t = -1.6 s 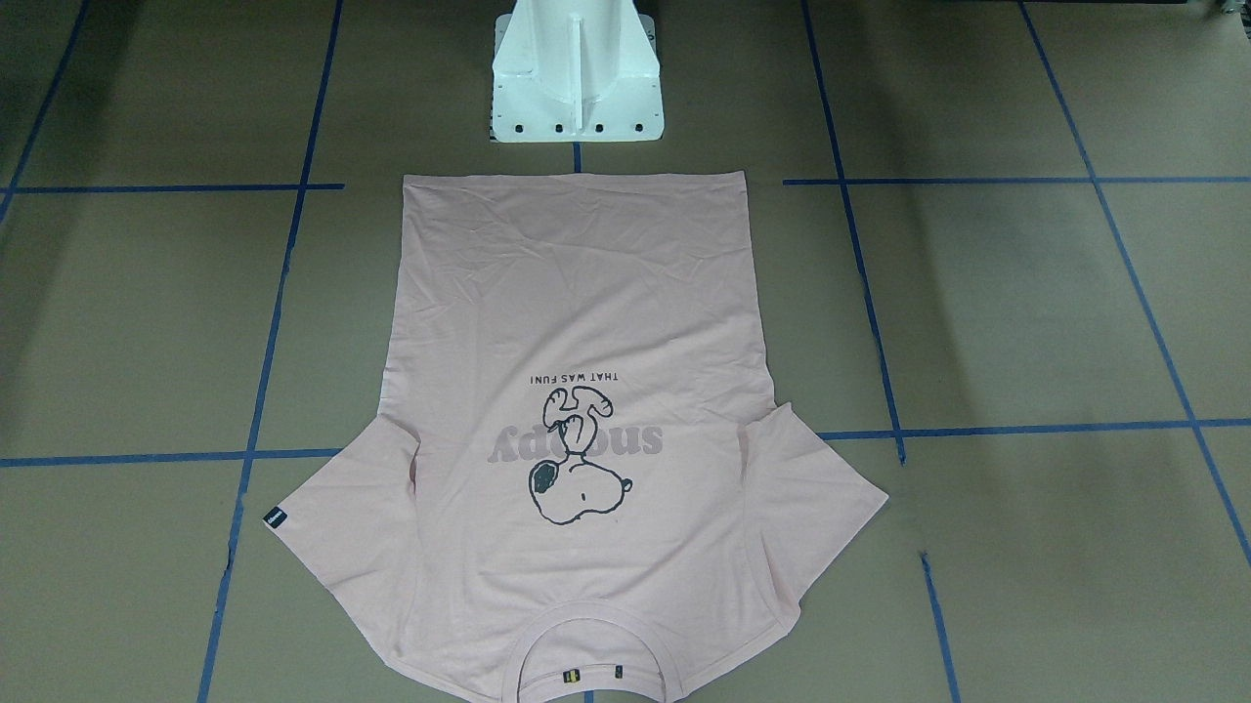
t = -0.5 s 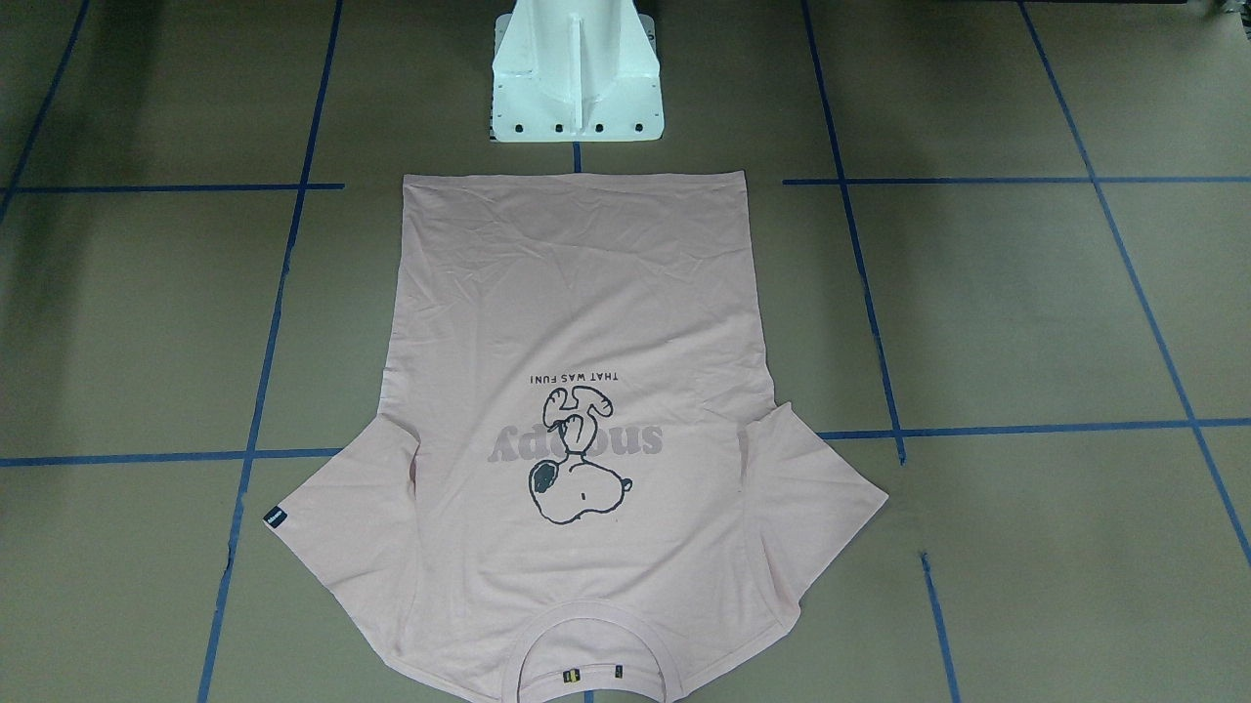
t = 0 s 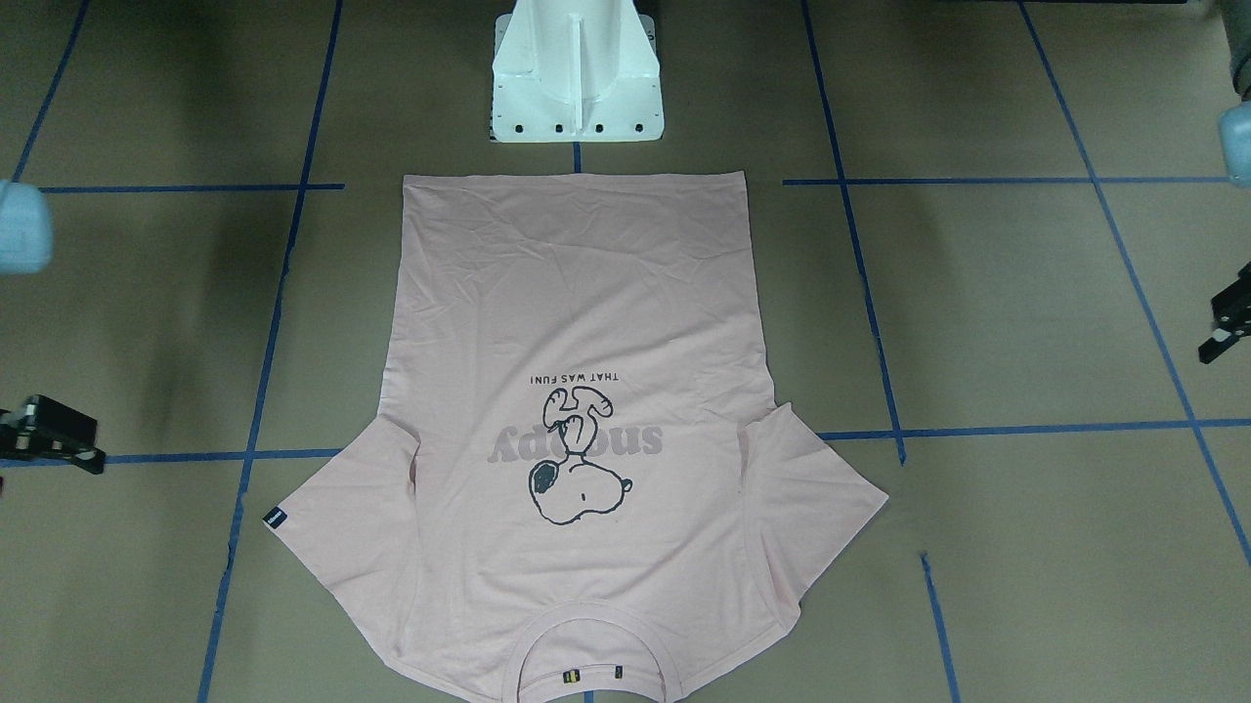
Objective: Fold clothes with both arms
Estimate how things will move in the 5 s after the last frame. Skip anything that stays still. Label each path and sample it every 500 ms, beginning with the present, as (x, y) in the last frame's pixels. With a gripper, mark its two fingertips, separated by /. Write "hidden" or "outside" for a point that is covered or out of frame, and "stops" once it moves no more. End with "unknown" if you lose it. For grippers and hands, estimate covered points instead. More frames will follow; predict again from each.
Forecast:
robot's left gripper: outside/(1205, 361) (1224, 430)/(1137, 392) (1194, 437)/(1108, 402) (1190, 438)/(1104, 403) (1191, 438)/(1105, 403) (1190, 437)/(1105, 402) (1191, 437)/(1105, 402) (1191, 436)/(1106, 401) (1192, 438)/(1107, 403) (1191, 442)/(1107, 407) (1123, 442)/(1045, 416)
robot's right gripper: (90, 471)/outside (255, 504)/(174, 520) (309, 518)/(232, 530) (309, 521)/(238, 531) (308, 525)/(247, 533) (294, 530)/(276, 532) (322, 533)/(320, 534) (407, 523)/(405, 523) (482, 535)/(480, 535) (507, 540)/(502, 541) (543, 492)/(477, 505)

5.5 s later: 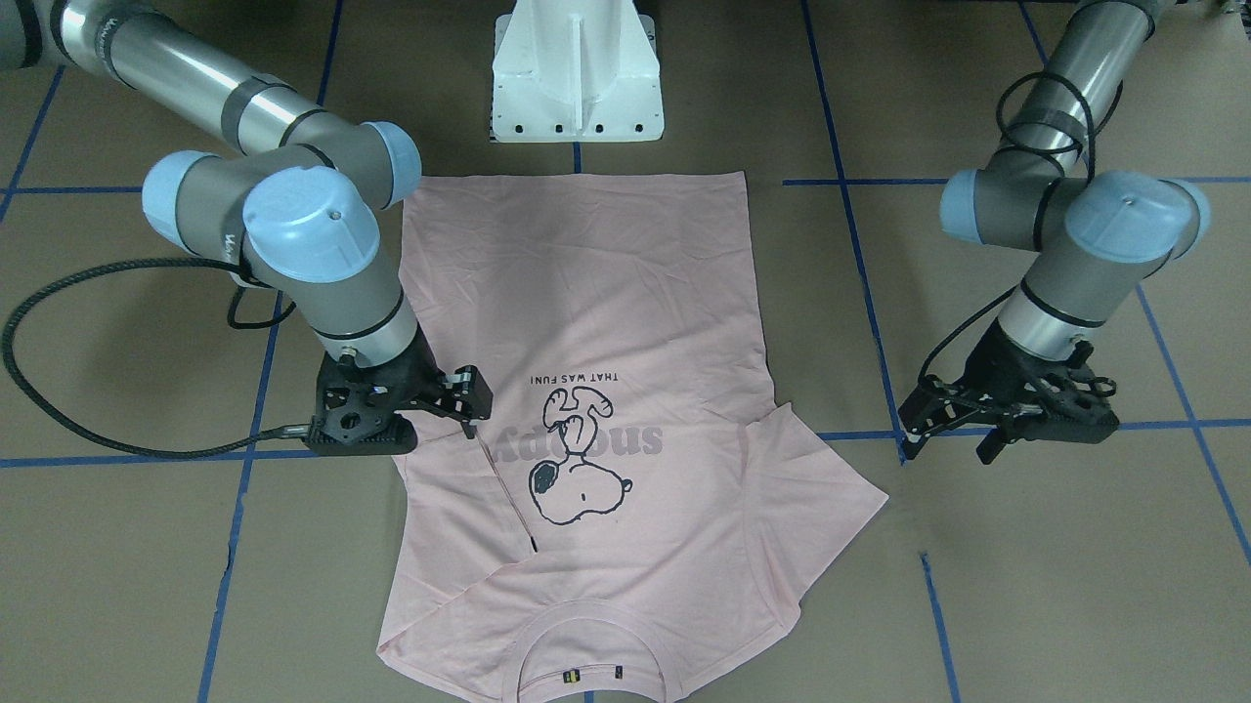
robot's left gripper: (979, 460)/(909, 454) (922, 484)/(854, 487) (907, 496)/(841, 500) (899, 501)/(843, 504) (867, 504)/(862, 505) (816, 473)/(815, 473) (698, 487)/(697, 487) (670, 498)/(669, 498) (651, 496)/(649, 496) (648, 473)/(589, 484) (682, 400)/(615, 408)
robot's right gripper: (474, 438)/(393, 440) (380, 401)/(295, 406) (368, 394)/(282, 400) (369, 393)/(284, 400) (372, 392)/(287, 399) (374, 391)/(290, 397) (373, 387)/(289, 395) (373, 383)/(290, 391) (373, 383)/(289, 390) (373, 375)/(290, 383) (385, 296)/(309, 301)

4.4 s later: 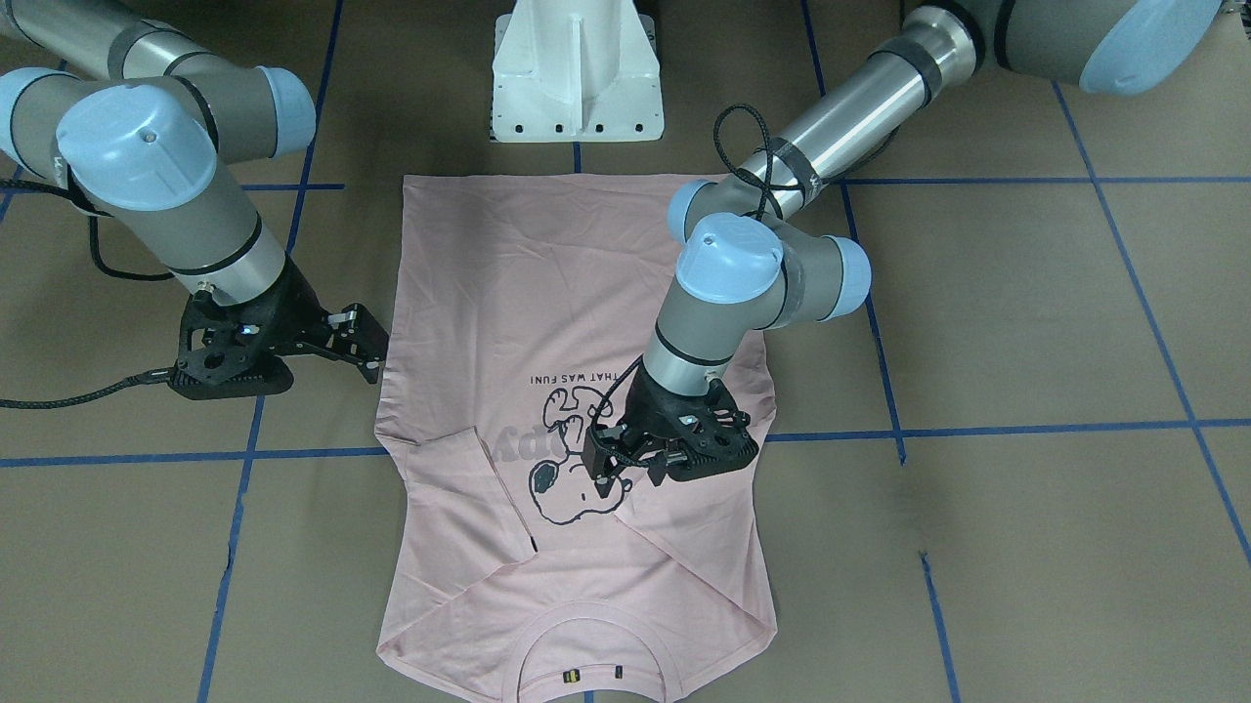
robot's left gripper: (648, 482)/(603, 491) (669, 420)/(601, 429) (728, 338)/(660, 344) (767, 281)/(700, 283) (770, 280)/(703, 281) (770, 281)/(704, 283) (769, 281)/(702, 283) (766, 279)/(700, 281) (774, 251)/(713, 257) (767, 195)/(713, 205) (760, 183)/(707, 194)
robot's right gripper: (373, 380)/(290, 388) (378, 317)/(300, 324) (422, 237)/(353, 236) (443, 185)/(382, 182) (436, 188)/(378, 184) (437, 189)/(382, 185) (436, 192)/(401, 191) (419, 192)/(418, 192) (423, 186)/(422, 186) stops

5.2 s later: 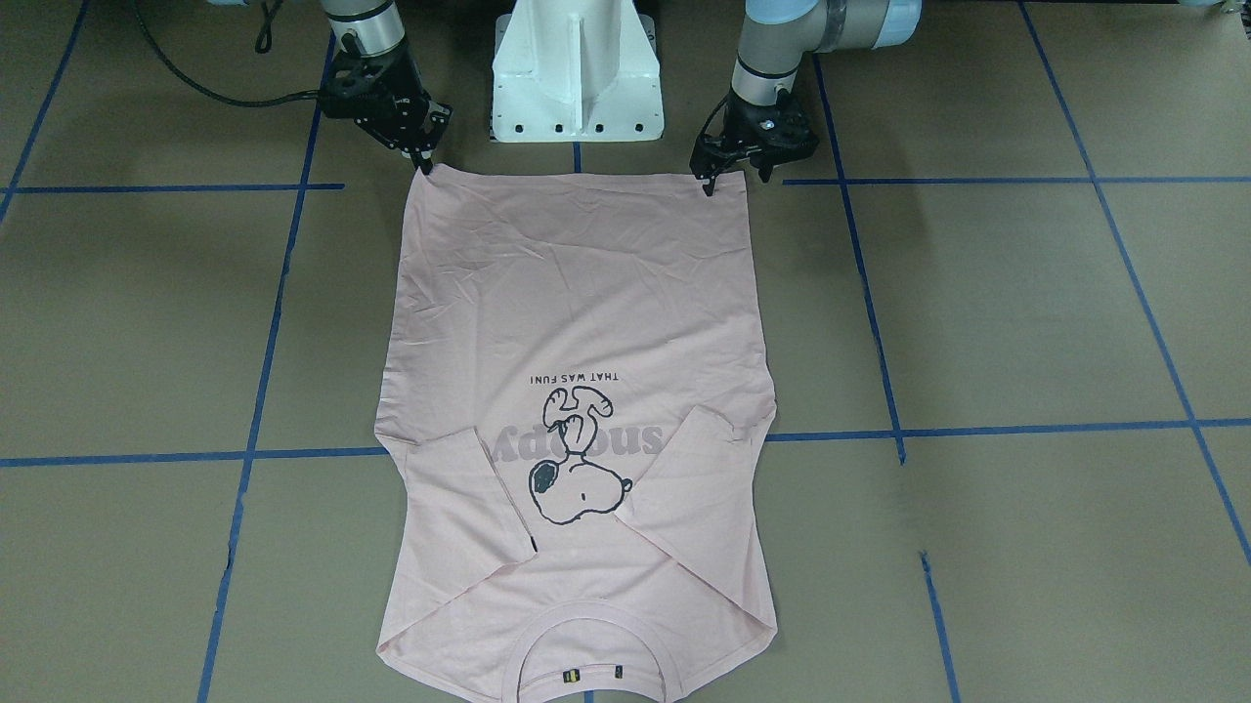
pink Snoopy T-shirt: (577, 449) (577, 448) (577, 447) (577, 388) (577, 316) (577, 319) (577, 332) (577, 344) (577, 360) (577, 375) (577, 389)
robot's left gripper: (759, 182)/(708, 194) (744, 190)/(720, 195) (729, 188)/(728, 189) (723, 143)/(722, 143) (728, 63)/(727, 63) (719, 28)/(718, 28) (721, 77)/(720, 76) (754, 162)/(752, 162) (772, 258)/(771, 259) (800, 391)/(798, 391) (798, 429)/(797, 430)
robot's right gripper: (428, 178)/(427, 178) (428, 178)/(427, 178) (426, 177)/(425, 177) (419, 150)/(418, 150) (402, 65)/(401, 65) (407, 24)/(406, 24) (399, 86)/(398, 86) (379, 211)/(378, 212) (367, 345)/(366, 345) (371, 445)/(369, 445) (380, 500)/(379, 500)

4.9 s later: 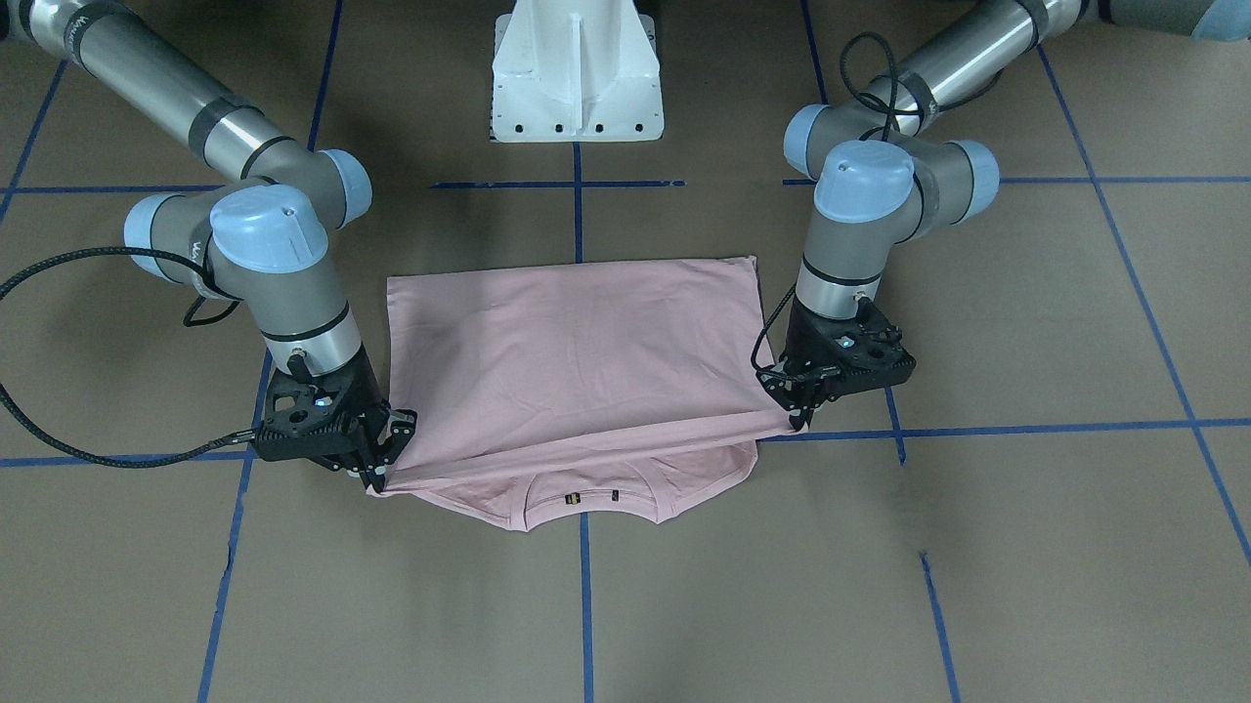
pink Snoopy T-shirt: (577, 389) (577, 389) (577, 390) (577, 391) (577, 391) (577, 391) (577, 391) (577, 391) (568, 376) (541, 334) (514, 292)
robot's left gripper: (798, 428)/(797, 428) (792, 433)/(791, 433) (799, 428)/(768, 434) (804, 405)/(735, 414) (784, 379)/(714, 386) (763, 361)/(695, 368) (755, 354)/(687, 361) (752, 353)/(685, 359) (752, 353)/(685, 359) (748, 352)/(680, 358) (744, 346)/(675, 350)
robot's right gripper: (379, 496)/(377, 496) (392, 505)/(390, 506) (422, 495)/(367, 504) (431, 435)/(357, 441) (422, 346)/(356, 340) (428, 314)/(365, 305) (425, 308)/(367, 299) (424, 302)/(379, 296) (412, 294)/(404, 293) (404, 285)/(404, 285) (398, 186)/(397, 186)

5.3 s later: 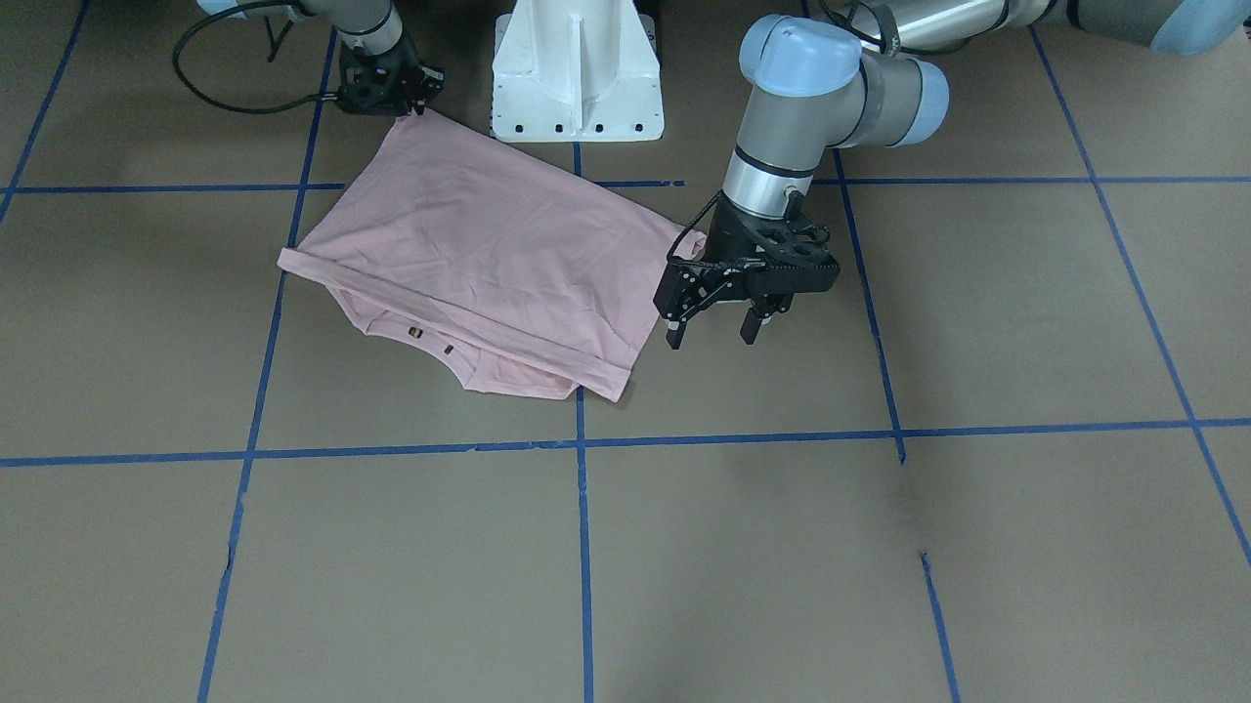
pink Snoopy T-shirt: (497, 264) (494, 257) (493, 250) (493, 250) (493, 250) (493, 250) (493, 251) (493, 252) (516, 282) (542, 316) (565, 346)
robot's left gripper: (743, 342)/(674, 346) (735, 335)/(667, 338) (715, 284)/(657, 297) (695, 232)/(645, 252) (704, 218)/(654, 240) (705, 220)/(658, 241) (696, 228)/(666, 241) (684, 241)/(683, 242) (711, 284)/(710, 284) (730, 370)/(728, 370) (718, 461)/(717, 461)
robot's right gripper: (421, 116)/(421, 116) (443, 89)/(425, 87) (467, 131)/(411, 127) (466, 161)/(408, 158) (465, 164)/(408, 161) (464, 164)/(407, 161) (464, 163)/(407, 160) (464, 163)/(407, 160) (464, 162)/(407, 160) (461, 167)/(404, 164) (456, 174)/(398, 170)

